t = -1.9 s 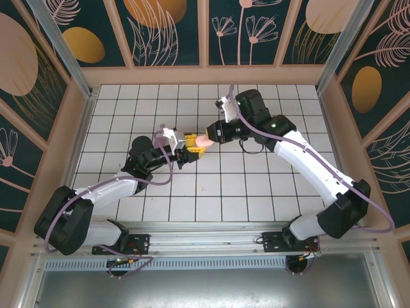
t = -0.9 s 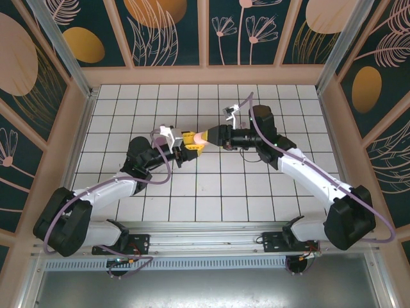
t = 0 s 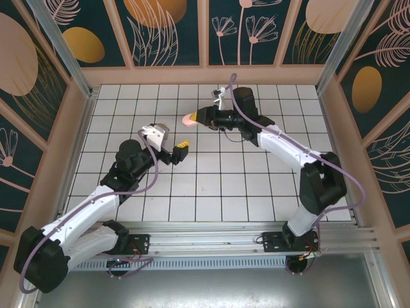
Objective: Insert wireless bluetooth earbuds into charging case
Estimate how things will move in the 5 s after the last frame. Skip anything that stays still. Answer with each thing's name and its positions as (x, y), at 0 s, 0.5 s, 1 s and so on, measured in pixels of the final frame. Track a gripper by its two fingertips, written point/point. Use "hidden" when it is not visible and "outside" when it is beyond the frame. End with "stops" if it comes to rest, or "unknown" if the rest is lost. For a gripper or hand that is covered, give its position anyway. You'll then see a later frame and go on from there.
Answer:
purple charging case: hidden (160, 142) (160, 142) (160, 142) (160, 142) hidden hidden hidden (192, 145) (201, 140) (205, 141)
robot's left gripper: (167, 126)/(187, 139) (146, 139)/(167, 139) (150, 149)/(170, 146) (149, 149)/(169, 146) (150, 144)/(170, 142) (149, 142)/(166, 141) (152, 145)/(165, 145) (158, 145)/(165, 146) (189, 146)/(194, 149) (203, 137)/(207, 143) (205, 143)/(209, 148)
robot's right gripper: (193, 117)/(196, 118) (188, 120)/(191, 121) (186, 118)/(189, 119) (187, 118)/(193, 119) (193, 120)/(199, 121) (207, 125)/(213, 125) (218, 143)/(227, 142) (255, 136)/(271, 145) (236, 137)/(250, 143) (210, 139)/(221, 140) (207, 142)/(211, 143)

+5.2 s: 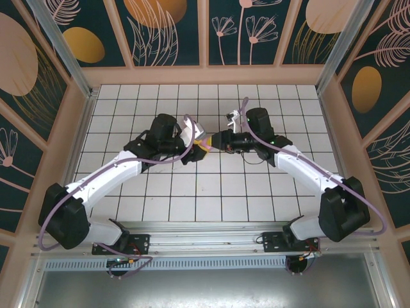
purple charging case: (206, 143) (213, 141) (211, 132) (209, 127) (206, 127) (205, 127) (204, 127) (204, 128) (203, 128) (199, 131) (194, 134)
robot's left gripper: (205, 143)/(208, 149) (183, 130)/(201, 146) (193, 133)/(205, 147) (204, 128)/(210, 139) (204, 128)/(209, 136) (205, 126)/(209, 132) (206, 125)/(210, 133) (205, 125)/(209, 133) (204, 129)/(206, 133) (191, 133)/(193, 138) (191, 140)/(193, 145)
robot's right gripper: (207, 143)/(210, 143) (212, 138)/(214, 140) (214, 128)/(215, 131) (213, 124)/(213, 127) (210, 125)/(210, 128) (209, 125)/(209, 128) (209, 125)/(209, 128) (209, 125)/(209, 128) (210, 119)/(212, 129) (210, 127)/(221, 118) (196, 145)/(207, 131)

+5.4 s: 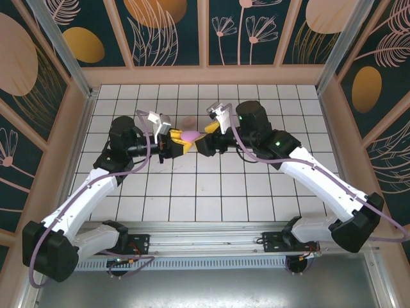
purple charging case: (190, 137) (191, 138) (193, 140) (193, 142) (193, 141) (192, 140) (192, 138) (193, 136) (193, 134) (188, 135) (179, 138)
robot's left gripper: (190, 138)/(191, 143) (188, 135)/(190, 140) (192, 143)/(192, 148) (193, 143)/(194, 148) (194, 143)/(194, 148) (193, 142)/(193, 146) (192, 139)/(192, 143) (194, 141)/(194, 145) (193, 139)/(194, 143) (190, 140)/(191, 144) (176, 141)/(177, 145)
robot's right gripper: (194, 141)/(204, 128) (195, 134)/(207, 124) (199, 130)/(210, 119) (198, 145)/(205, 131) (196, 148)/(201, 134) (195, 143)/(198, 136) (195, 136)/(197, 132) (196, 126)/(203, 121) (201, 123)/(209, 119) (204, 110)/(214, 110) (186, 113)/(193, 115)

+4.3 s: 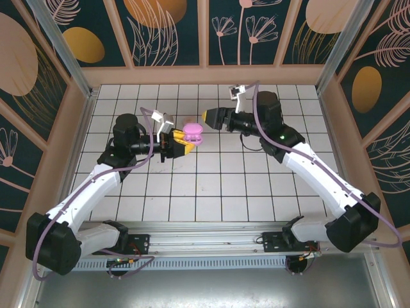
purple charging case: (193, 134) (180, 138) (175, 138) (174, 139) (175, 141) stops
robot's left gripper: (192, 139)/(193, 143) (179, 142)/(181, 146) (175, 143)/(176, 147) (175, 144)/(176, 148) (175, 146)/(176, 150) stops
robot's right gripper: (203, 114)/(213, 112) (193, 114)/(201, 117) (173, 114)/(178, 115) (165, 123)/(170, 124) (162, 123)/(168, 125) (158, 121)/(163, 122) (155, 125)/(160, 125) (158, 131)/(162, 130) (158, 129)/(166, 127) (153, 126)/(162, 123) (148, 130)/(154, 128)

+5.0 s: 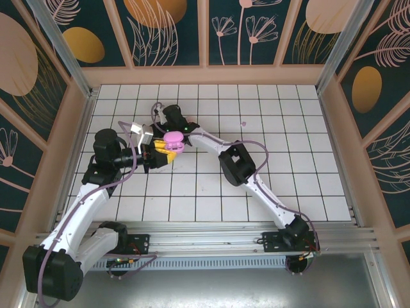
purple charging case: (174, 142) (172, 141) (171, 139) (170, 138) (168, 136) (167, 134) (166, 133) (165, 133) (165, 131) (165, 129) (165, 127)
robot's left gripper: (174, 147)/(175, 151) (173, 147)/(175, 151) (172, 146)/(174, 150) (168, 141)/(170, 145) (167, 139)/(169, 143) (167, 140)/(169, 143) (167, 139)/(169, 142) (166, 138)/(169, 142) (167, 135)/(169, 138) stops
robot's right gripper: (149, 129)/(155, 127) (150, 140)/(154, 138) (154, 144)/(160, 141) (149, 127)/(158, 125) (144, 136)/(155, 134) (143, 137)/(153, 134) (151, 139)/(155, 138) (168, 145)/(172, 144) (143, 125)/(152, 121) (145, 135)/(155, 130) (150, 135)/(154, 132)

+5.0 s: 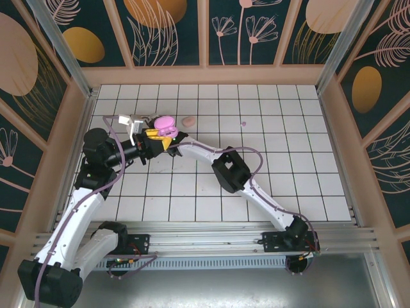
purple charging case: (165, 127) (165, 127) (165, 128) (167, 131) (170, 134) (171, 135) (172, 136) (173, 137) (174, 138) stops
robot's left gripper: (167, 133)/(169, 137) (166, 133)/(168, 137) (166, 134)/(169, 137) (170, 137)/(172, 140) (171, 140)/(173, 142) (174, 141)/(176, 144) stops
robot's right gripper: (150, 135)/(154, 132) (163, 142)/(165, 140) (193, 157)/(195, 156) (212, 160)/(219, 159) (215, 154)/(220, 154) (210, 150)/(212, 150) (209, 151)/(209, 151) (205, 156)/(205, 156) (204, 166)/(204, 166) (212, 178)/(212, 178) (218, 170)/(218, 170)

